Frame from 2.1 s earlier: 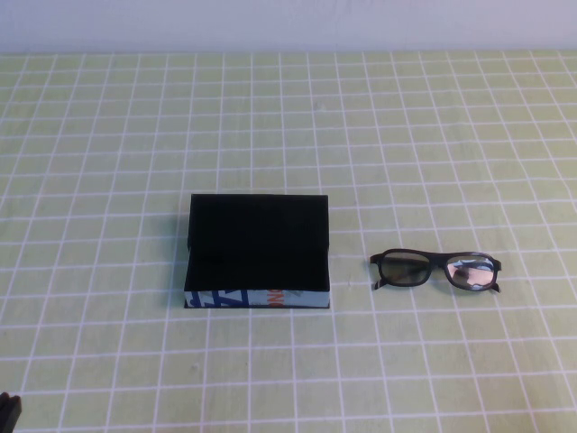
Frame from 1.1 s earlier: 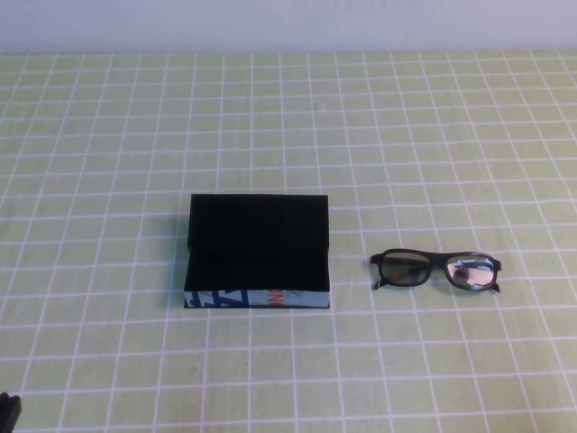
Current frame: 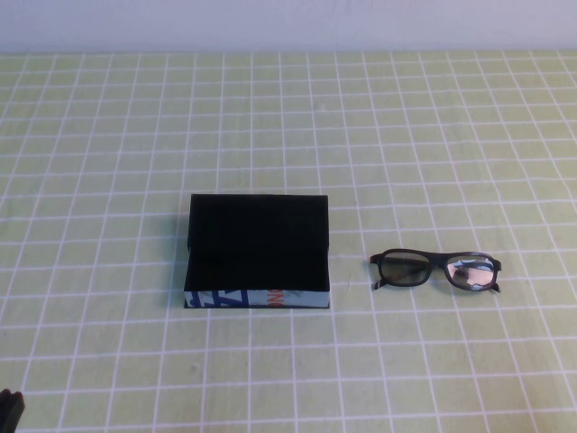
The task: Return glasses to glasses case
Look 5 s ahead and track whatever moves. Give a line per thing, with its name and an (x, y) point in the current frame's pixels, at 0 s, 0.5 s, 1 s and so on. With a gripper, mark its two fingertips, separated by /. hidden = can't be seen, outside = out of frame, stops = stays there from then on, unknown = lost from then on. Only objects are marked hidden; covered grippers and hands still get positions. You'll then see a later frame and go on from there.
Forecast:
robot's left gripper: (14, 404)/(14, 404) (14, 404)/(14, 404) (12, 401)/(12, 401) outside outside outside outside outside outside outside outside
robot's right gripper: outside outside outside outside outside outside outside (571, 200)/(571, 200) (472, 247)/(481, 234) (437, 271)/(452, 245) (431, 281)/(435, 274)

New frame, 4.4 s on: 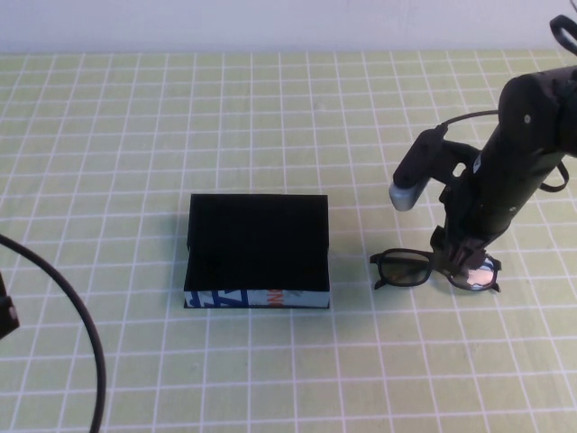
black-framed glasses: (435, 270) (441, 272) (382, 229) (282, 242) (261, 255) (261, 264) (261, 268) (261, 269) (262, 265) (265, 257) (267, 251)
black glasses case with printed sides: (258, 251) (258, 251) (258, 251) (258, 251) (258, 251) (258, 251) (258, 251) (258, 251) (260, 248) (264, 243) (267, 239)
robot's right gripper: (440, 269)/(456, 243) (429, 286)/(437, 271) (380, 227)/(381, 223) (257, 252)/(258, 248) (256, 259)/(256, 256) (253, 260)/(255, 249) (246, 235)/(249, 224) (240, 258)/(242, 250) (254, 256)/(258, 249) (245, 242)/(249, 235) (260, 244)/(263, 237)

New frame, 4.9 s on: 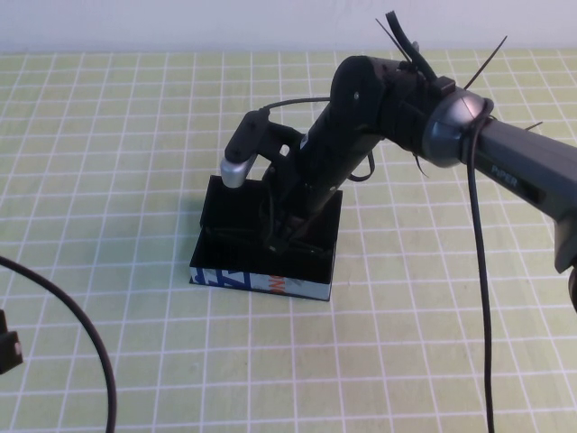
black-framed glasses: (268, 251) (266, 253) (264, 257) (263, 262) (261, 268) (260, 272) (260, 272) (260, 272) (259, 273) (258, 279) hidden
black glasses case with printed sides: (268, 239) (266, 240) (264, 241) (263, 244) (261, 246) (261, 248) (261, 248) (261, 248) (261, 249) (265, 250) (259, 264)
robot's left gripper: outside outside outside outside outside (28, 345)/(28, 345) (156, 317)/(156, 317) (202, 317)/(202, 317) (217, 294)/(217, 294) (222, 302)/(222, 302) (245, 284)/(245, 284)
robot's right gripper: (260, 241)/(263, 234) (258, 250)/(260, 246) (248, 253)/(249, 252) (250, 269)/(250, 268) (238, 241)/(241, 233) (265, 188)/(265, 188) (292, 150)/(292, 150) (309, 174)/(309, 174) (310, 201)/(310, 201) (284, 204)/(285, 204) (258, 218)/(258, 218)

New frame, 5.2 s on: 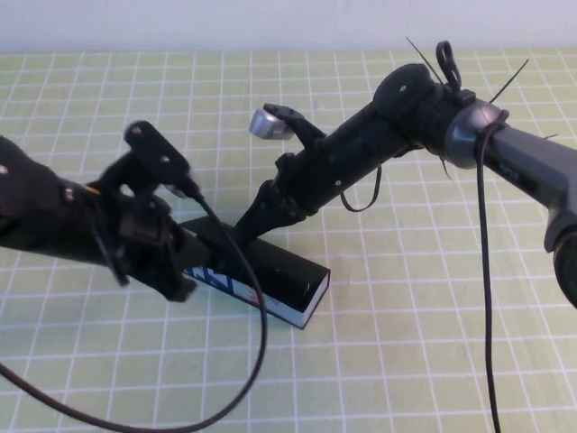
robot's left gripper: (203, 253)/(203, 253) (33, 221)/(33, 221) outside outside outside outside outside outside outside outside outside
robot's right gripper: (240, 235)/(240, 235) (240, 262)/(240, 262) (260, 168)/(260, 168) outside outside outside outside outside outside outside outside

